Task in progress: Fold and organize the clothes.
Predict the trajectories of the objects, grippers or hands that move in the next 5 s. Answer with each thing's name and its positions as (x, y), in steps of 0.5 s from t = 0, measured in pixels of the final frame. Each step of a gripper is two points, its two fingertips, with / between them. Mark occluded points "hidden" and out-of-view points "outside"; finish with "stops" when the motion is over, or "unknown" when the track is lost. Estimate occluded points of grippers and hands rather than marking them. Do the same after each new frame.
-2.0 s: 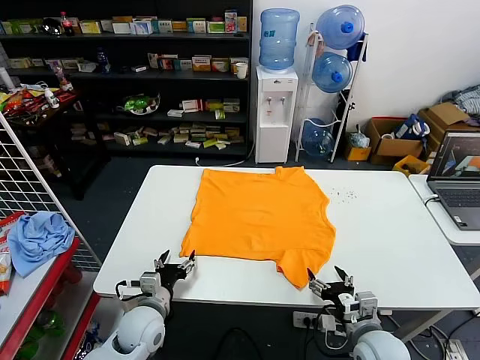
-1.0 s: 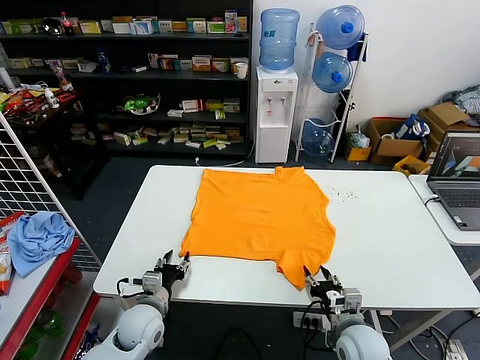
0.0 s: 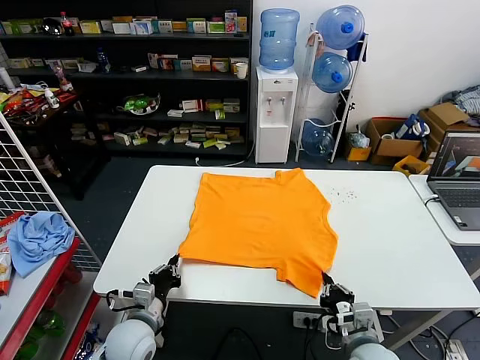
orange T-shirt: (261, 226) (264, 227) (265, 225) (262, 217) (262, 216) (262, 216) (263, 216) (264, 218) (269, 227) (272, 247) (274, 249)
robot's left gripper: (177, 254)/(179, 255) (181, 254)/(183, 254) (179, 239)/(181, 240) (184, 236)/(186, 237) (184, 237)/(190, 239) (180, 240)/(202, 245) (185, 241)/(206, 244) (191, 245)/(197, 246) (189, 253)/(190, 253) (185, 274)/(188, 275) (175, 269)/(193, 273)
robot's right gripper: (329, 277)/(327, 278) (337, 270)/(334, 270) (336, 240)/(334, 240) (329, 225)/(327, 226) (337, 223)/(327, 225) (359, 239)/(333, 244) (354, 248)/(334, 251) (345, 253)/(341, 254) (354, 264)/(352, 264) (362, 285)/(358, 286) (374, 270)/(353, 274)

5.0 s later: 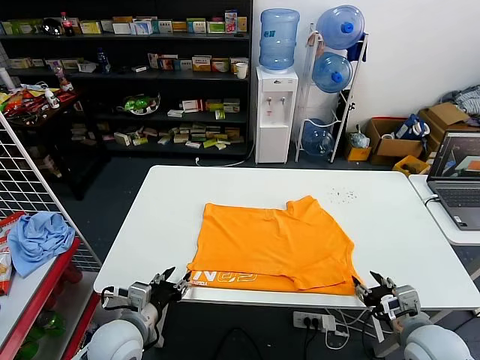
orange T-shirt: (274, 249) (274, 249) (274, 249) (273, 249) (272, 247) (270, 246) (271, 255) (271, 264) (271, 265) (271, 265) (256, 261)
robot's left gripper: (175, 269)/(193, 273) (177, 229)/(203, 234) (190, 201)/(214, 204) (198, 203)/(220, 206) (207, 207)/(216, 209) (203, 205)/(204, 205) (196, 218)/(198, 218) (196, 249)/(198, 250) (187, 252)/(204, 255) (192, 260)/(204, 261) (189, 252)/(191, 252)
robot's right gripper: (374, 270)/(353, 274) (369, 231)/(342, 234) (348, 205)/(324, 207) (328, 208)/(311, 210) (315, 210)/(311, 210) (320, 206)/(318, 206) (337, 230)/(335, 230) (341, 261)/(338, 262) (347, 261)/(328, 265) (352, 261)/(323, 267) (354, 253)/(324, 258)

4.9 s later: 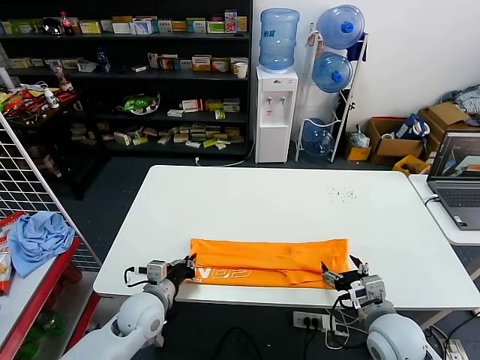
orange T-shirt: (268, 263) (209, 251) (205, 251) (213, 252) (221, 254) (229, 255) (229, 255) (229, 255) (224, 254) (209, 251) (148, 236)
robot's left gripper: (195, 255)/(197, 255) (139, 233)/(141, 233) (152, 229)/(154, 229) (217, 238)/(219, 238) (250, 238)/(256, 238) (247, 234)/(268, 234) (197, 240)/(222, 245) (183, 246)/(205, 249) (196, 250)/(206, 251) (184, 246)/(186, 246) (119, 230)/(121, 230)
robot's right gripper: (353, 256)/(324, 262) (353, 245)/(324, 250) (358, 242)/(328, 247) (361, 244)/(331, 248) (358, 242)/(328, 245) (355, 241)/(326, 244) (352, 241)/(323, 245) (356, 239)/(327, 243) (356, 236)/(327, 240) (352, 237)/(323, 241) (342, 237)/(314, 241)

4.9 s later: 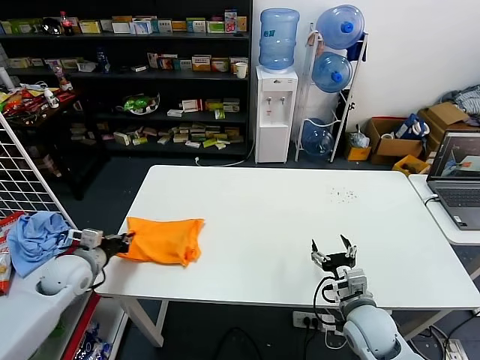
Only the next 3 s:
orange T-shirt: (162, 240) (91, 220) (95, 220) (127, 223) (166, 230) (205, 232) (244, 233)
robot's left gripper: (135, 234)/(137, 234) (62, 207)/(65, 208) (85, 204)/(87, 205) (137, 216)/(139, 216) (194, 227)/(196, 227) (252, 226)/(255, 226) (256, 217)/(272, 216)
robot's right gripper: (343, 237)/(315, 241) (337, 235)/(309, 240) (337, 237)/(308, 241) (344, 236)/(315, 241) (350, 236)/(320, 242) (363, 237)/(333, 244) (367, 237)/(338, 243)

